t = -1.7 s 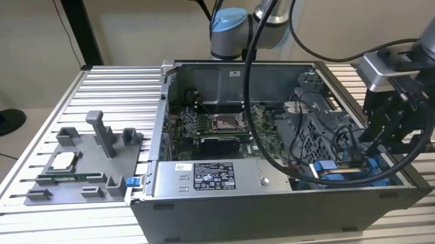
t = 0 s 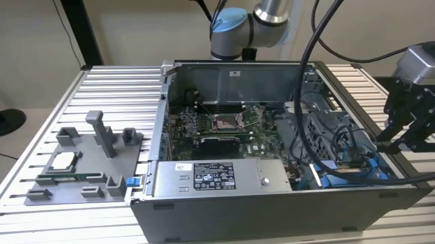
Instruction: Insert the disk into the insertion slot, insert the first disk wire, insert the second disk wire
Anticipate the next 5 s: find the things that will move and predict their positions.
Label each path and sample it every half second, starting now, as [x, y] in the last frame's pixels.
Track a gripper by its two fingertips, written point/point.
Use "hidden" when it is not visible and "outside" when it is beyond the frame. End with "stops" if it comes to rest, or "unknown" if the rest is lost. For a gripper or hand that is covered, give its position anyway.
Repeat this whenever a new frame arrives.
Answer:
blue disk cable: [362, 148] [362, 148] [362, 148] [362, 148] [362, 148] [363, 147] [363, 147] [361, 146] [354, 148] [347, 150] [344, 152]
gripper: [378, 120]/[407, 162] [379, 120]/[408, 162] [379, 121]/[406, 163] [384, 145]/[384, 145] [383, 145]/[383, 145] [383, 145]/[383, 145] [386, 140]/[386, 140] [382, 136]/[382, 136] [372, 137]/[372, 137] [360, 138]/[360, 138] [356, 139]/[356, 139]

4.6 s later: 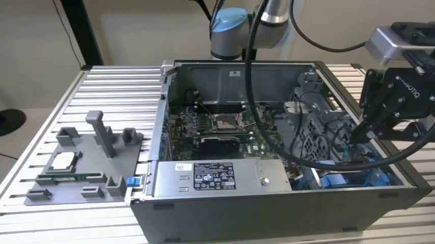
gripper: [359, 138]/[359, 138] [356, 139]/[356, 139] [359, 139]/[359, 139] [362, 139]/[362, 139] [356, 142]/[356, 142] [354, 147]/[354, 147] [353, 150]/[353, 150] [353, 152]/[353, 152] stops

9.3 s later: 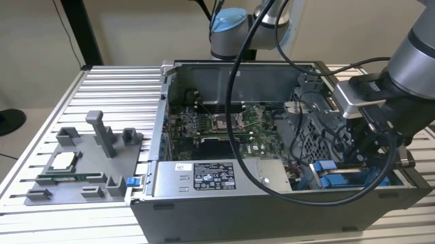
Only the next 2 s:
gripper: [352, 157]/[352, 157] [352, 157]/[352, 157] [351, 159]/[351, 159] [351, 159]/[351, 159] [343, 134]/[368, 177]

